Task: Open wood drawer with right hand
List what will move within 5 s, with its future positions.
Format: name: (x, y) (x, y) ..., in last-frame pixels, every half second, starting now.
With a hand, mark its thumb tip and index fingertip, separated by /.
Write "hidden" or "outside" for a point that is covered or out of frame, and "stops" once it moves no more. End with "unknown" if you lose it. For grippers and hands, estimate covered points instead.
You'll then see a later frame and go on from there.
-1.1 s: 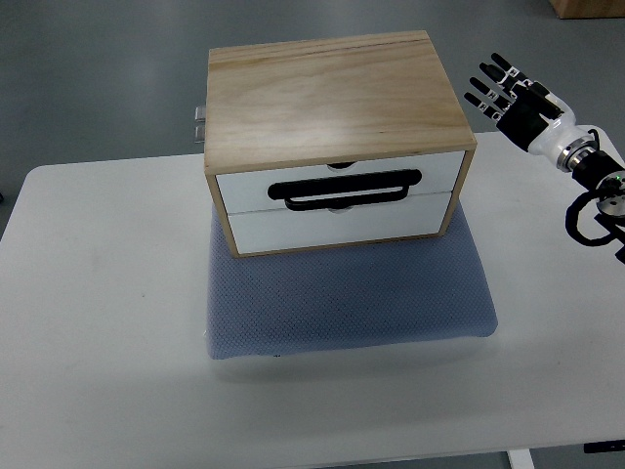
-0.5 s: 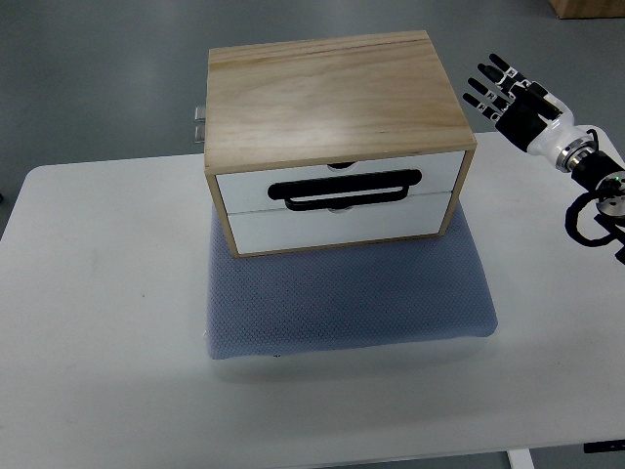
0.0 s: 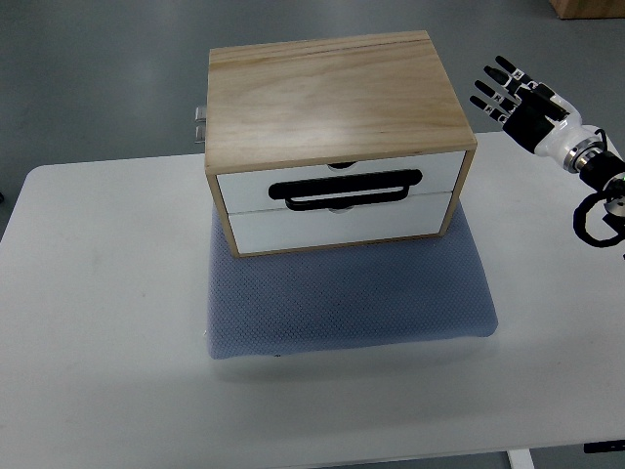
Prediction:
white-front wooden drawer with black handle: (341, 183) (341, 183) (341, 183) (341, 183) (341, 183) (341, 183) (341, 183) (341, 183) (341, 183) (341, 188) (344, 198)
black and white five-fingered robot hand: (520, 91)/(498, 59) (564, 69)/(547, 32) (566, 55)/(541, 9) (518, 83)/(478, 22) (461, 153)/(399, 67) (426, 203)/(355, 131) (400, 244)/(322, 183) (407, 245)/(333, 185) (414, 247)/(345, 188) (418, 255)/(348, 196) (427, 277)/(351, 217)

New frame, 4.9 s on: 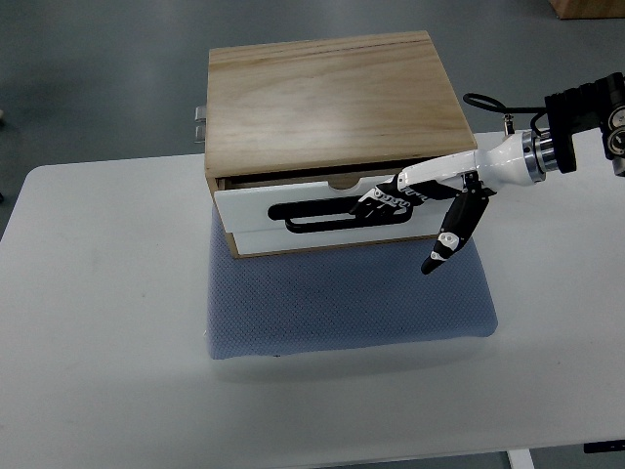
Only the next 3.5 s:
white-front wooden drawer with black handle: (344, 196) (346, 206) (348, 212) stops
black and white five-fingered robot hand: (425, 272)/(350, 212) (436, 296)/(355, 235) (446, 308)/(361, 246) (454, 295)/(365, 229) (461, 283)/(369, 211) outside outside outside

